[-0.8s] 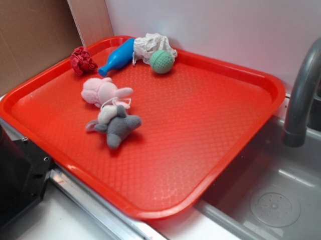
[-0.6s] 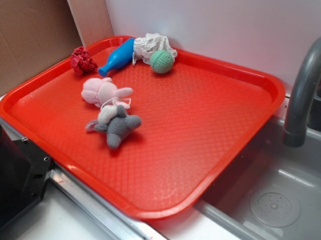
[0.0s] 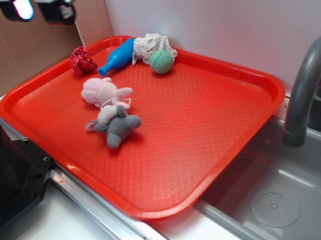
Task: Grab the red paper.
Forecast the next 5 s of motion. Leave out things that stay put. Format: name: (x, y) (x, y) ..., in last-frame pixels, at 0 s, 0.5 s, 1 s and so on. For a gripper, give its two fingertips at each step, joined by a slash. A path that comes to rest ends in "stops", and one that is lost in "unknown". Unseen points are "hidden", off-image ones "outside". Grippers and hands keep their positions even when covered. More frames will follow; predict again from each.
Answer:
crumpled red paper: (83, 61) (83, 61) (83, 61) (83, 61) (84, 58) (86, 56) (87, 56) (88, 57) (87, 55) stops
blue plastic bottle: (119, 56) (119, 56) (119, 56) (119, 56) (120, 56) (124, 56) (126, 57) stops
robot's right gripper: (32, 27)/(65, 29) (44, 39)/(82, 28) (44, 39)/(81, 28) (50, 64)/(80, 49) (72, 72)/(100, 59) (76, 73)/(105, 62) (85, 76)/(104, 69) (90, 73)/(98, 70) (86, 71)/(97, 68) (75, 52)/(100, 40) (77, 53)/(105, 40)

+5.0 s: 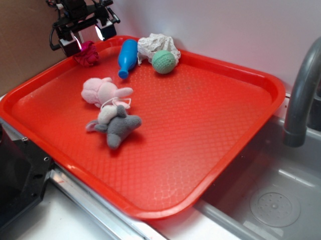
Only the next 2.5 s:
crumpled red paper: (86, 54) (89, 53) (92, 52) (94, 51) (96, 51) (72, 24)
robot's right gripper: (77, 53)/(105, 40) (80, 58)/(108, 46) (80, 66)/(107, 56) (86, 65)/(105, 58) (88, 65)/(102, 60) (76, 40)/(89, 37)

